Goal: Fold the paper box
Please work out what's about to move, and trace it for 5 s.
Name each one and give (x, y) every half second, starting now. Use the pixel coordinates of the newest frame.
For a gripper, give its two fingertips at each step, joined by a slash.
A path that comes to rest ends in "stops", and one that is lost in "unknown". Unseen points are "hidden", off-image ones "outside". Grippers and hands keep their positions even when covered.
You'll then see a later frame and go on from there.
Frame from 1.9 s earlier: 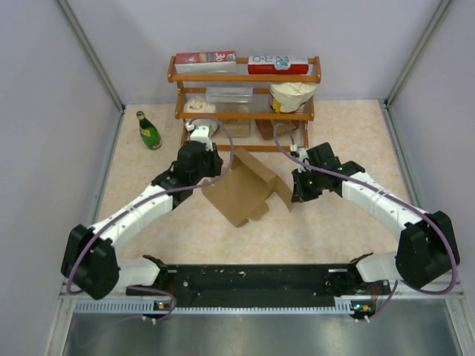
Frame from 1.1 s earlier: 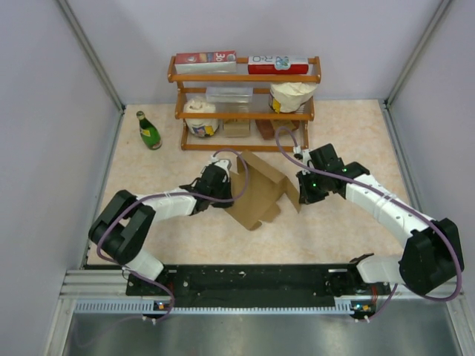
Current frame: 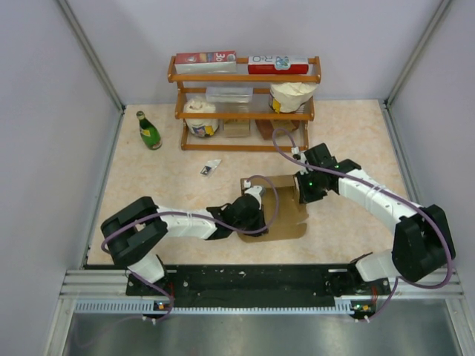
robot's left gripper: (268, 230)/(268, 230) (274, 216)/(274, 216) (251, 177)/(254, 178) (241, 170)/(251, 174) (239, 176)/(250, 180) (242, 181)/(252, 185) (242, 184)/(252, 188) stops
robot's right gripper: (301, 202)/(301, 202) (298, 202)/(299, 202) (298, 202)/(298, 202) (297, 202)/(298, 202) (297, 202)/(297, 202) (296, 203)/(297, 203) (289, 203)/(292, 202) (284, 204)/(289, 203) (285, 201)/(297, 198) (305, 187)/(317, 187) (295, 202)/(305, 202)

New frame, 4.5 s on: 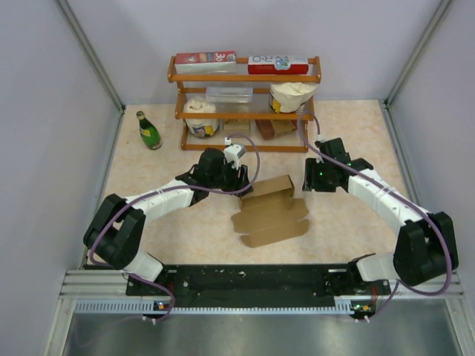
robot's right gripper: (304, 188)/(317, 189) (294, 203)/(304, 203) (290, 201)/(298, 200) (287, 195)/(295, 194) (285, 194)/(293, 192) (284, 189)/(292, 186) (283, 190)/(289, 188) (280, 185)/(287, 182) (276, 182)/(283, 179) (272, 181)/(279, 177) (273, 180)/(275, 178)

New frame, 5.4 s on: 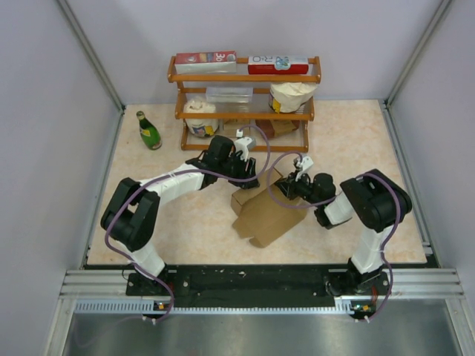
robot's left gripper: (249, 180)/(258, 184) (250, 181)/(259, 186) (250, 181)/(259, 185) (252, 184)/(260, 188) (253, 183)/(261, 187) (249, 179)/(258, 182) (239, 168)/(251, 172) (245, 175)/(260, 186) (250, 184)/(269, 202) (250, 180)/(265, 198) (255, 184)/(259, 191)
robot's right gripper: (275, 181)/(276, 180) (272, 185)/(278, 181) (271, 181)/(275, 178) (271, 177)/(274, 176) (271, 176)/(273, 175) (269, 179)/(277, 175) (285, 179)/(295, 176) (297, 188)/(306, 189) (306, 193)/(314, 195) (309, 194)/(316, 196) (313, 193)/(318, 195)

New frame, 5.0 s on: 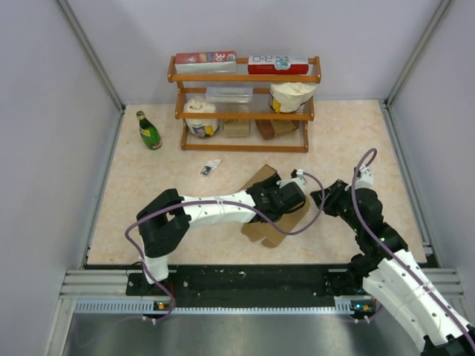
brown cardboard box: (269, 207) (269, 206) (268, 204) (266, 201) (265, 199) (266, 199) (272, 205) (270, 201) (273, 200) (275, 199) (277, 195)
robot's left gripper: (255, 184)/(259, 190) (257, 186)/(258, 187) (253, 182)/(253, 183) (244, 175)/(246, 177) (239, 172)/(241, 175) (237, 174)/(237, 174) (245, 188)/(245, 188) (244, 192)/(244, 192) (245, 193)/(245, 193) (244, 195)/(248, 197) (244, 179)/(257, 184)
robot's right gripper: (313, 192)/(318, 194) (316, 189)/(321, 191) (316, 187)/(321, 189) (316, 186)/(321, 188) (315, 186)/(321, 188) (315, 183)/(321, 185) (312, 181)/(323, 183) (307, 196)/(321, 201) (301, 199)/(312, 204) (300, 198)/(302, 199) (301, 190)/(301, 190)

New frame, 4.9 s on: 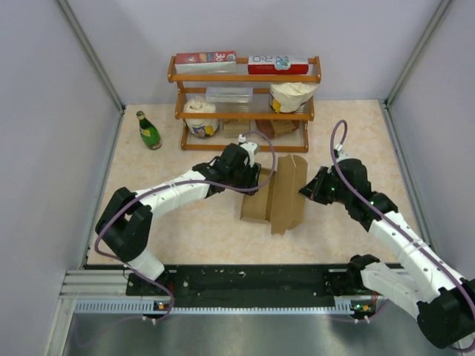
brown cardboard box: (275, 195) (282, 195) (285, 199) (285, 201) (285, 202) (284, 202) (284, 203) (283, 203) stops
small plastic packet: hidden (211, 167) (211, 167) (211, 167) (211, 167) (209, 167) (208, 168) (206, 178) hidden hidden (215, 192)
robot's left gripper: (245, 185)/(257, 189) (209, 161)/(228, 162) (207, 164)/(229, 166) (210, 161)/(231, 168) (208, 160)/(224, 165) (205, 161)/(217, 163) (211, 163)/(212, 163) (212, 172)/(212, 172) (252, 182)/(252, 182) (224, 179)/(243, 185) (216, 178)/(233, 185)
robot's right gripper: (301, 190)/(301, 190) (305, 188)/(305, 188) (307, 193)/(308, 193) (307, 194)/(308, 194) (307, 194)/(307, 194) (306, 194)/(306, 195) (305, 195)/(305, 195) (305, 195)/(305, 195) (304, 197)/(304, 197) stops

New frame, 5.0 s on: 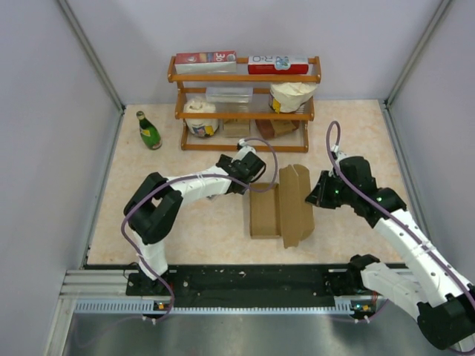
brown cardboard box: (283, 207) (293, 204) stops
small plastic packet: (215, 192) (215, 192) (215, 192) hidden hidden hidden hidden (237, 165) (238, 165) hidden (241, 169)
robot's left gripper: (216, 178)/(233, 185) (217, 179)/(231, 186) (213, 181)/(223, 187) (215, 184)/(217, 186) (215, 186)/(215, 186) (222, 167)/(222, 167) (220, 170)/(233, 173) (218, 178)/(237, 175) (224, 175)/(242, 174) (226, 174)/(239, 174) (230, 173)/(235, 173)
robot's right gripper: (307, 199)/(307, 199) (316, 197)/(317, 197) stops

